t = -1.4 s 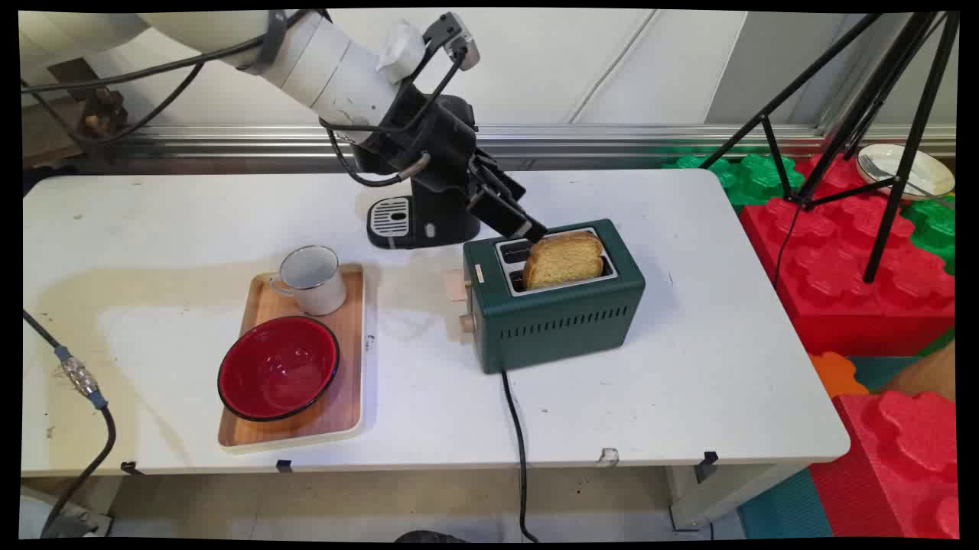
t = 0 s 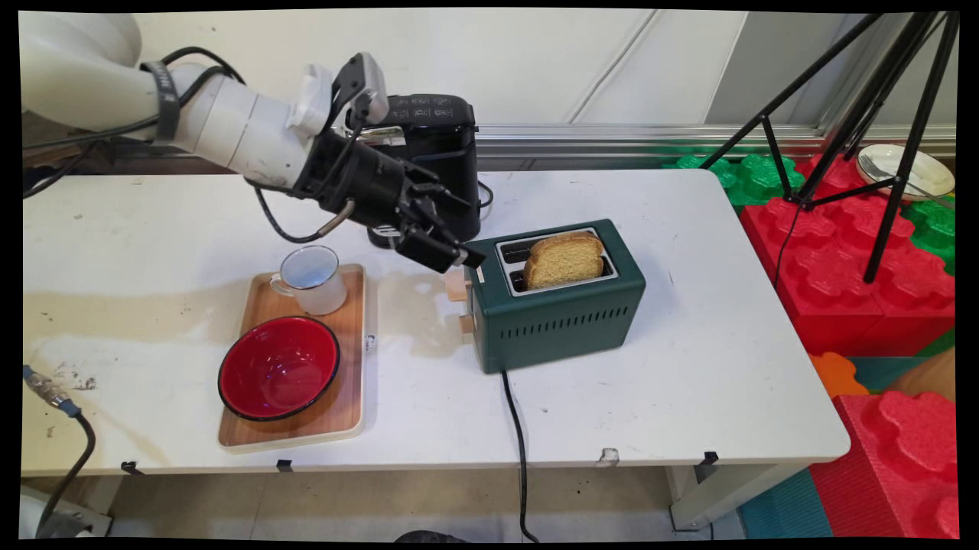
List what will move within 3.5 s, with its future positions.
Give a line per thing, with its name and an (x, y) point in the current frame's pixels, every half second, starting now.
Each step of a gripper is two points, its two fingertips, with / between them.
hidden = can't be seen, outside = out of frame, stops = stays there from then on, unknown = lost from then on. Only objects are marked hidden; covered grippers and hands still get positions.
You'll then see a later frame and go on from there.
pink toaster lever: (456, 286) (456, 286) (456, 286) (456, 286) (456, 286) (456, 286) (458, 292) (459, 306)
black robot gripper: (477, 261)/(467, 208) (466, 257)/(465, 235) (460, 260)/(461, 245) (455, 263)/(456, 254) (455, 268)/(457, 262) (460, 276)/(463, 270) (463, 286)/(465, 280) (460, 301)/(462, 295)

